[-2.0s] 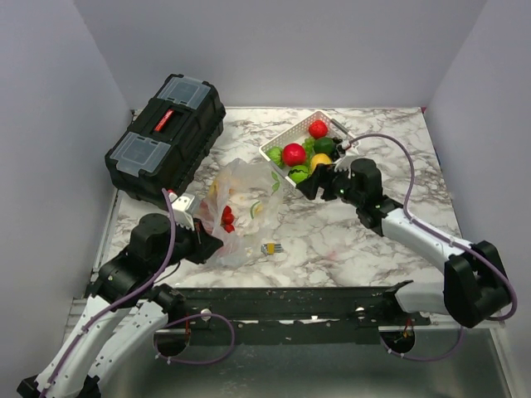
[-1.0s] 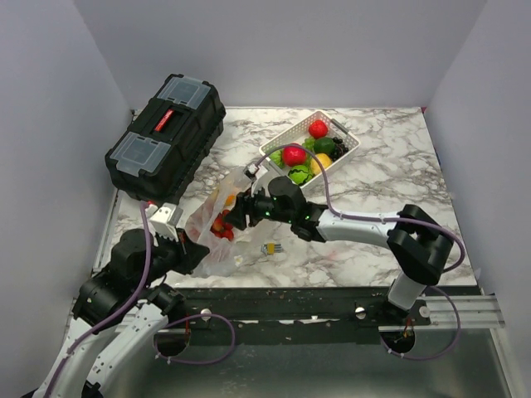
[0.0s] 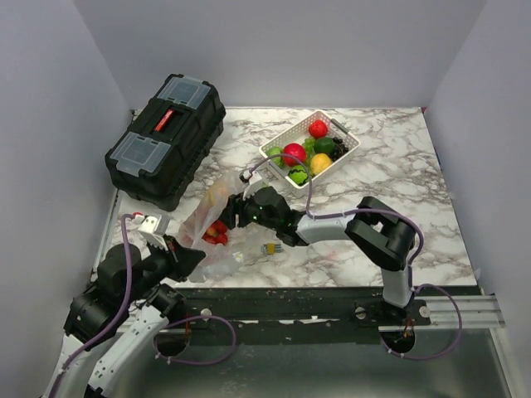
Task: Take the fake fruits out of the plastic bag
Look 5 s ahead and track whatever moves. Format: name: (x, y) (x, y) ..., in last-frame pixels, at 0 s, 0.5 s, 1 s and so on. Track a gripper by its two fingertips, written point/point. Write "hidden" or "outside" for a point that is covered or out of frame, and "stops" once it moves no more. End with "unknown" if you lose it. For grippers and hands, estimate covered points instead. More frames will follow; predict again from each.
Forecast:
clear plastic bag: (224, 227) (221, 222) (219, 224) (227, 221) (230, 222) (234, 223) (237, 225) (240, 220) stops
bunch of red lychees: (213, 231) (212, 231) (212, 231) (231, 224) (237, 234) (238, 207) (239, 180) (301, 147) (318, 137) (315, 142) (314, 147)
red apple: (192, 233) (192, 231) (192, 231) (209, 239) (211, 242) (213, 243) stops
yellow-orange mango: (217, 195) (202, 199) (197, 197) (217, 193) (223, 191) stops
robot's right gripper: (216, 216)/(228, 209) (198, 213)/(213, 205) (203, 216)/(204, 215) (232, 201)/(232, 201) (238, 222)/(238, 222) (234, 199)/(234, 199) (246, 164)/(246, 164) (314, 124)/(314, 124) (330, 122)/(330, 122) (318, 130)/(320, 131) (313, 134)/(327, 138)

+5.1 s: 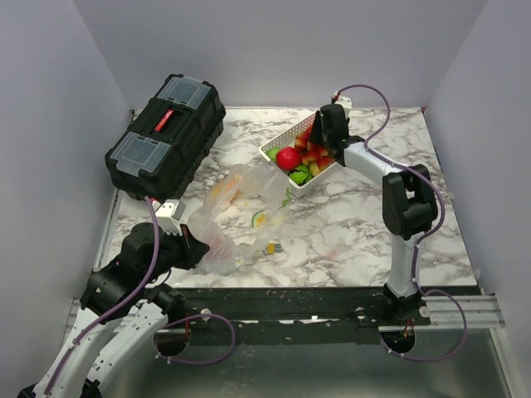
clear plastic bag: (241, 218) (241, 218) (241, 218) (241, 218) (241, 218) (243, 218) (244, 218) (243, 220) (240, 225) stops
red apple: (216, 245) (216, 245) (216, 245) (216, 245) (217, 247) (220, 254) (223, 261) (227, 260) (235, 248) (232, 239) (232, 231)
yellow-orange mango: (225, 192) (225, 192) (225, 192) (225, 192) (225, 194) (227, 197) (228, 201) (227, 202) stops
robot's left gripper: (208, 246)/(209, 246) (209, 246)/(210, 246) (210, 246)/(210, 246) (210, 246)/(211, 246) (210, 246)/(210, 246) (221, 231)/(221, 231) (226, 224)/(227, 224) (221, 239)/(221, 239) (212, 251)/(213, 251) (209, 259)/(209, 259) (208, 258)/(208, 258)
robot's right gripper: (313, 134)/(329, 138) (318, 135)/(339, 139) (308, 168)/(328, 168) (246, 210)/(257, 190) (228, 227)/(236, 217) (225, 240)/(235, 231) (218, 243)/(229, 230) (214, 256)/(227, 238) (218, 257)/(230, 242) (214, 247)/(227, 232) (225, 248)/(238, 232)

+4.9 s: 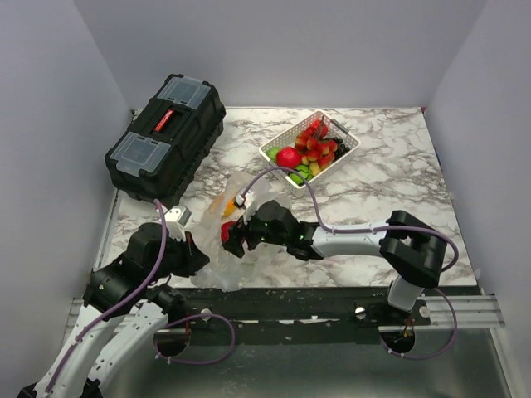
clear plastic bag: (239, 230) (240, 228) (248, 227) (251, 238) (254, 241) (258, 238) stops
red apple: (231, 232) (237, 227) (257, 197) (234, 220) (227, 216) (249, 180) (325, 125) hidden hidden hidden (343, 139)
yellow-orange mango: (226, 206) (227, 204) (239, 207) hidden hidden (258, 211) stops
robot's right gripper: (222, 245)/(235, 229) (229, 240)/(241, 223) (244, 204)/(262, 186) (223, 226)/(235, 208) (214, 234)/(219, 213) (230, 194)/(245, 174) (310, 124)/(330, 126) (329, 135)/(350, 139) (338, 140)/(359, 144) (331, 142)/(356, 145) (335, 135)/(361, 140)

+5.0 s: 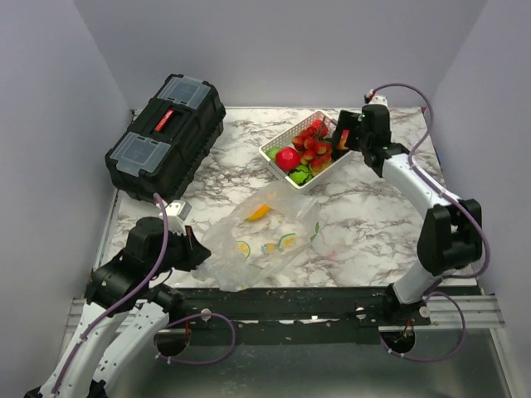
clear plastic bag: (261, 236) (263, 236) (264, 235) (264, 235) (264, 235) (260, 232) (251, 224) (241, 218) (237, 218) (234, 215) (233, 204)
yellow-orange mango: (258, 211) (264, 210) hidden hidden (270, 203) (256, 201) (245, 196) (225, 192) (225, 186) (227, 181) (230, 181)
robot's left gripper: (210, 251)/(210, 252) (215, 252)/(215, 252) (215, 252)/(215, 252) (215, 252)/(215, 252) (214, 252)/(215, 252) (214, 250)/(215, 250) (221, 247)/(222, 247) (224, 247)/(224, 247) (223, 247)/(224, 247) (206, 247)/(207, 247) (196, 228)/(196, 228)
robot's right gripper: (335, 135)/(361, 140) (307, 145)/(331, 141) (242, 208)/(256, 181) (249, 240)/(254, 222) (257, 241)/(264, 227) (248, 215)/(266, 203) (234, 207)/(260, 200) (218, 196)/(245, 190) (214, 197)/(235, 192) (225, 201)/(238, 197) (225, 198)/(237, 191)

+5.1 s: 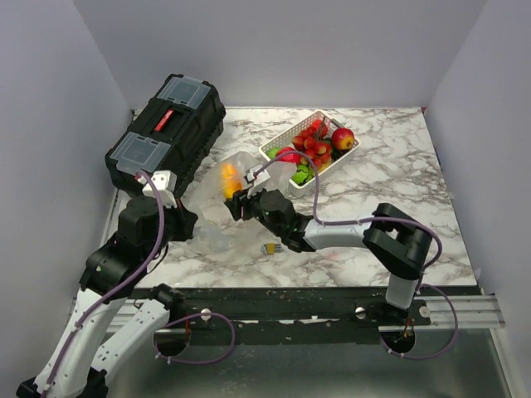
clear plastic bag: (232, 201) (230, 198) (236, 197) (238, 193) (236, 181) (236, 191) (238, 191) (236, 197) stops
yellow-orange mango: (231, 181) (231, 201) (242, 206) (258, 196) (292, 166) (325, 133) (311, 143) (329, 121) (338, 111) (328, 123) (327, 131)
robot's left gripper: (195, 215)/(196, 215) (198, 196)/(199, 196) (202, 213)/(202, 213) (210, 188)/(211, 188) (218, 169)/(218, 169) (215, 193)/(218, 193) (195, 203)/(220, 206) (184, 196)/(211, 202) (186, 196)/(213, 203) (191, 196)/(217, 203) (195, 195)/(221, 202)
robot's right gripper: (226, 200)/(238, 192) (230, 219)/(241, 210) (242, 226)/(251, 215) (257, 215)/(266, 204) (286, 184)/(301, 177) (313, 150)/(329, 149) (304, 157)/(317, 157) (321, 133)/(334, 135) (330, 121)/(340, 125) (323, 130)/(331, 136) (323, 130)/(340, 138)

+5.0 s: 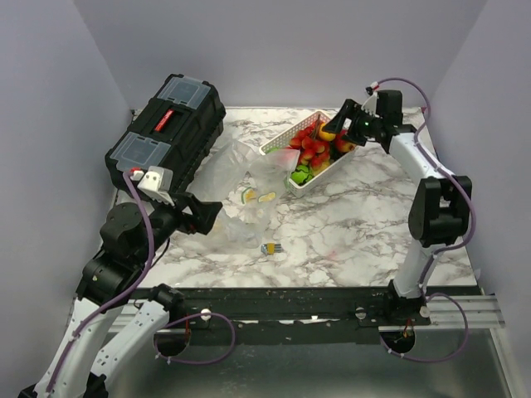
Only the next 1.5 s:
robot's left gripper: (195, 195)/(221, 202) (177, 163)/(209, 173) (145, 150)/(183, 161) (133, 152)/(172, 162)
robot's right gripper: (323, 130)/(340, 138) (347, 145)/(369, 146) (384, 174)/(411, 170) (408, 171)/(438, 174)

